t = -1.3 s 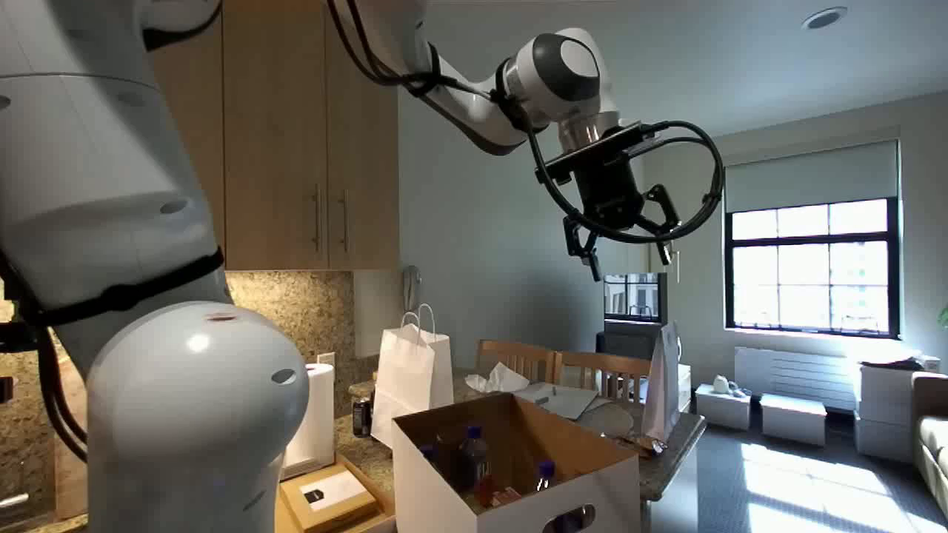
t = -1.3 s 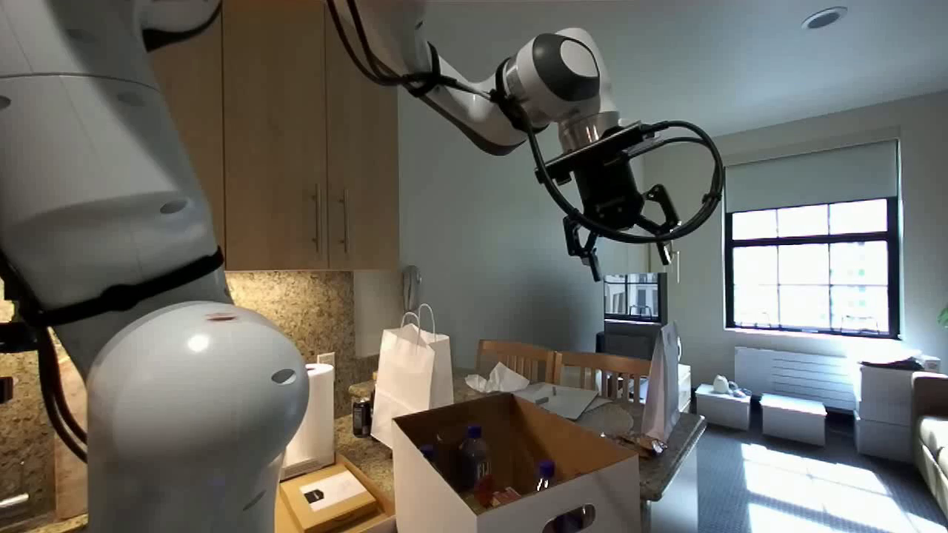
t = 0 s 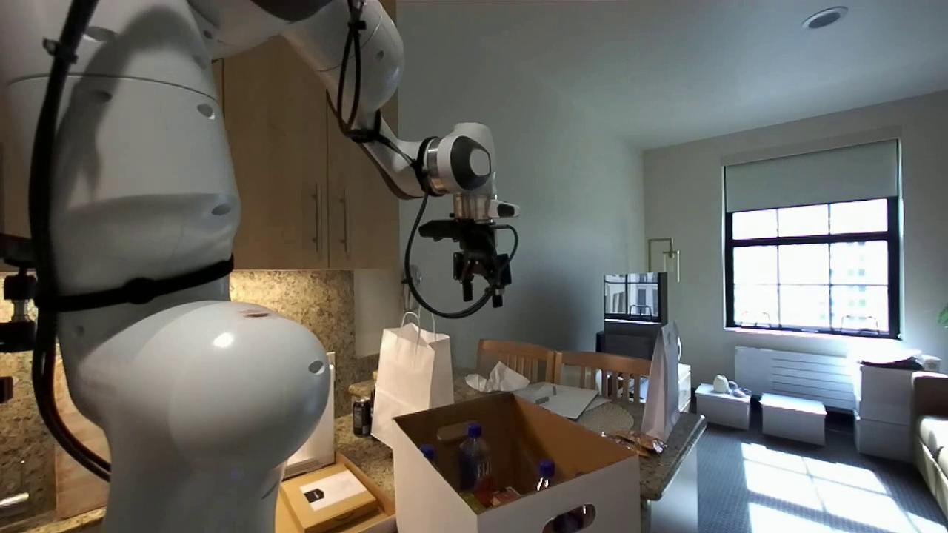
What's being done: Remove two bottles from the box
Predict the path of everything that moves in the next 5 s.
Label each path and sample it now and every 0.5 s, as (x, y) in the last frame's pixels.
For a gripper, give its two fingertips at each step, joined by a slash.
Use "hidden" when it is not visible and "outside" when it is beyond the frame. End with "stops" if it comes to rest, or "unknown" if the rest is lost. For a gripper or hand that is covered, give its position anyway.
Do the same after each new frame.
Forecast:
gripper: (497, 307)/(470, 302) (482, 329)/(462, 324) (478, 379)/(466, 370) (481, 413)/(470, 401) (479, 428)/(468, 416) (483, 431)/(472, 418) (484, 431)/(472, 418) (481, 428)/(474, 419) (484, 441)/(480, 434) (479, 444)/(477, 435) (474, 436)/(472, 429)

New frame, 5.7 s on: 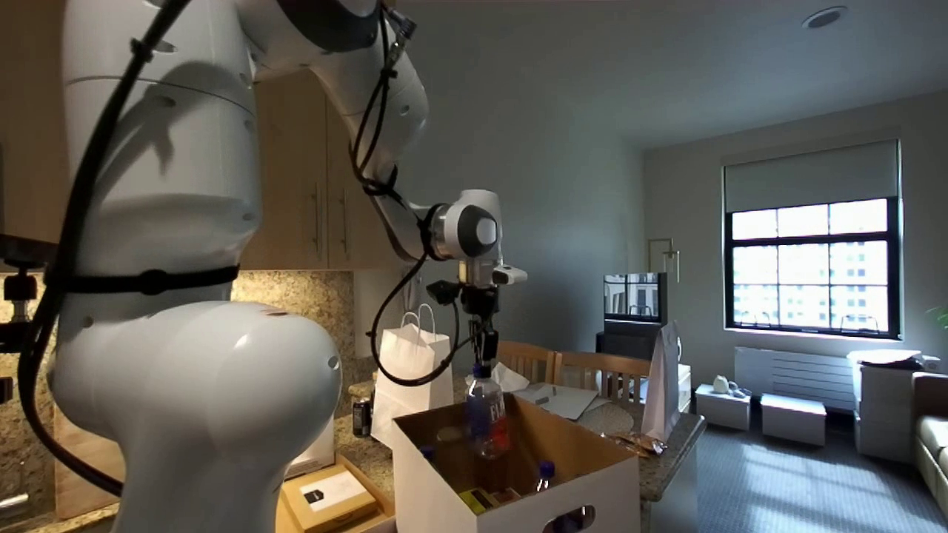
clear water bottle with blue cap: (486, 415) (454, 317) (412, 266) (381, 307) (371, 341) (362, 376) (353, 410) (345, 454) (338, 472) stops
gripper: (485, 378)/(481, 373) (447, 276)/(440, 277) (407, 235)/(397, 237) (384, 276)/(372, 277) (359, 318)/(346, 318) (350, 358)/(338, 358) (361, 381)/(349, 379) (355, 424)/(343, 422) (347, 438)/(335, 436) (354, 434)/(330, 431) (364, 400)/(334, 397)

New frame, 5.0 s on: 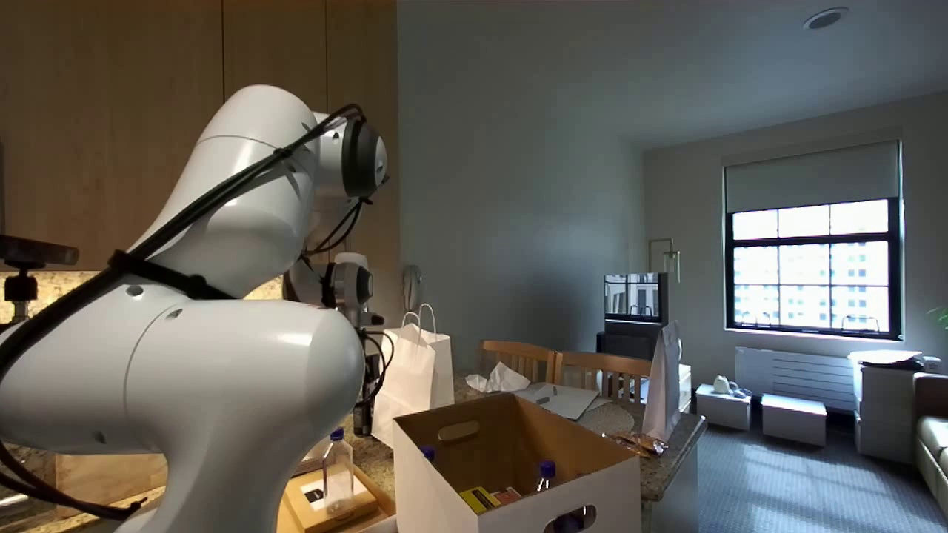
gripper: (364, 400)/(334, 397) (420, 344)/(390, 347) (503, 316)/(474, 314) (545, 351)/(524, 338) (530, 371)/(513, 358) (531, 403)/(509, 393) (539, 440)/(515, 427) (560, 463)/(535, 446) (565, 474)/(541, 454) (556, 478)/(542, 465) (550, 483)/(542, 475)

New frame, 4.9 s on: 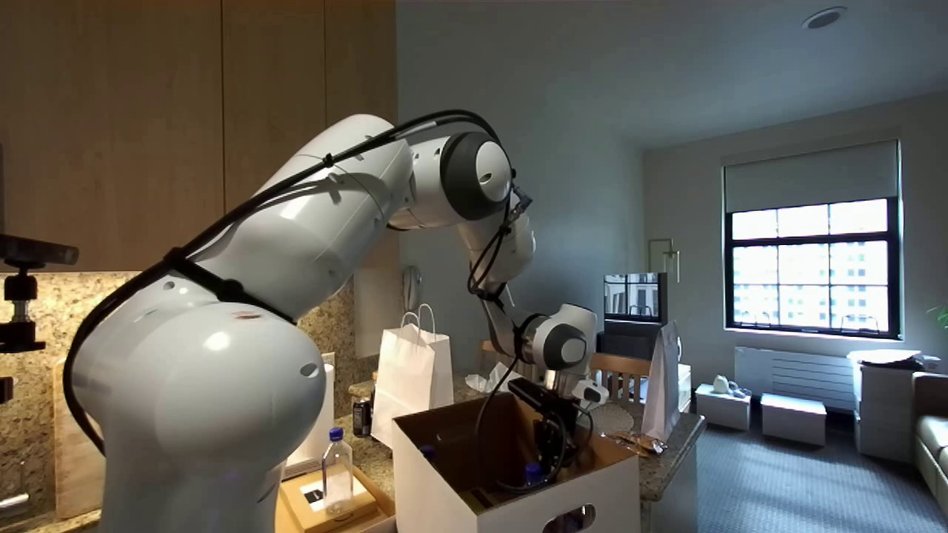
clear water bottle with blue cap: (539, 512) (536, 514) (536, 514) (537, 513) (538, 513) (540, 512) (541, 512) (541, 510) (542, 495) (540, 461) (532, 423)
gripper: (550, 482)/(544, 476) (551, 490)/(537, 474) (550, 492)/(531, 470) (542, 485)/(533, 473) (539, 481)/(538, 480) (545, 483)/(539, 475) (549, 480)/(535, 461) (546, 475)/(538, 465) (544, 474)/(538, 466) (545, 444)/(540, 437) (537, 367)/(530, 363)

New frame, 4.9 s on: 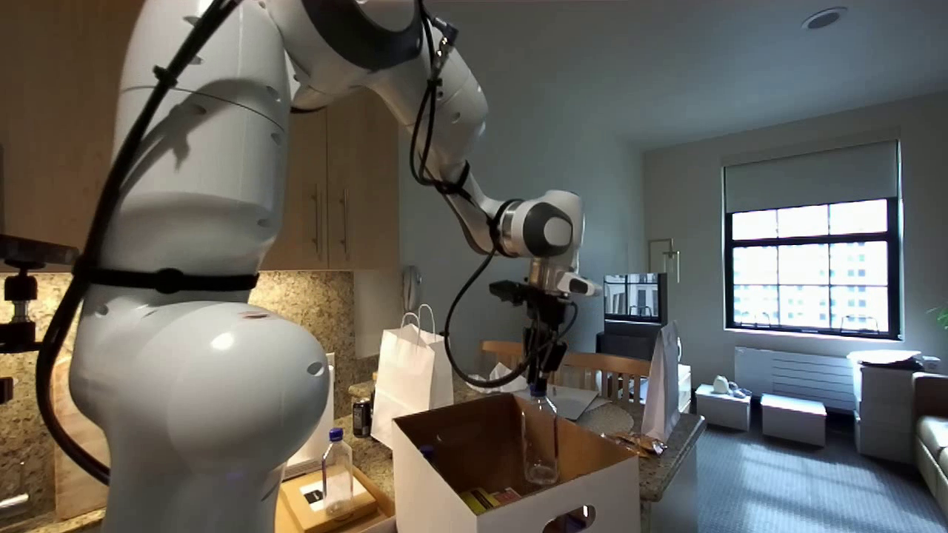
clear water bottle with blue cap: (539, 435) (513, 390) (488, 344) (463, 302) (448, 309) (432, 315) (419, 320) (406, 331) (373, 340) hidden hidden
gripper: (540, 393)/(533, 387) (516, 296)/(508, 295) (471, 265)/(461, 267) (452, 261)/(441, 266) (433, 264)/(421, 269) (417, 272)/(404, 275) (420, 282)/(407, 285) (412, 296)/(399, 298) (385, 302)/(374, 303) (340, 316)/(330, 318) (323, 343)/(313, 345)

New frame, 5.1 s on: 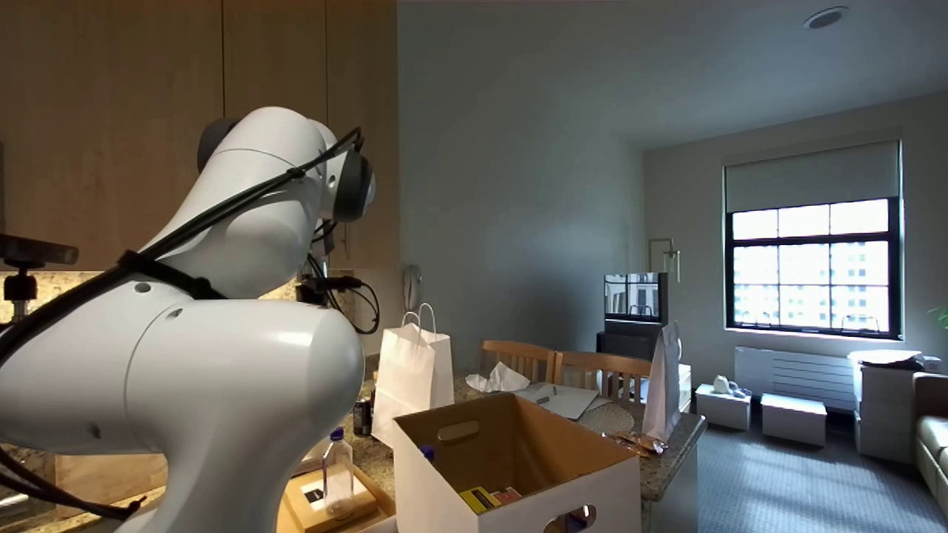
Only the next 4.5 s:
clear water bottle with blue cap: hidden (315, 430) (307, 456) (311, 459) (315, 461) stops
gripper: (323, 353)/(312, 355) (328, 387)/(317, 389) (323, 414)/(312, 416) (330, 411)/(319, 414) (335, 410)/(312, 416) (349, 395)/(317, 404) (376, 349)/(343, 357) (408, 316)/(373, 322) (451, 309)/(414, 309) (467, 315)/(433, 308)

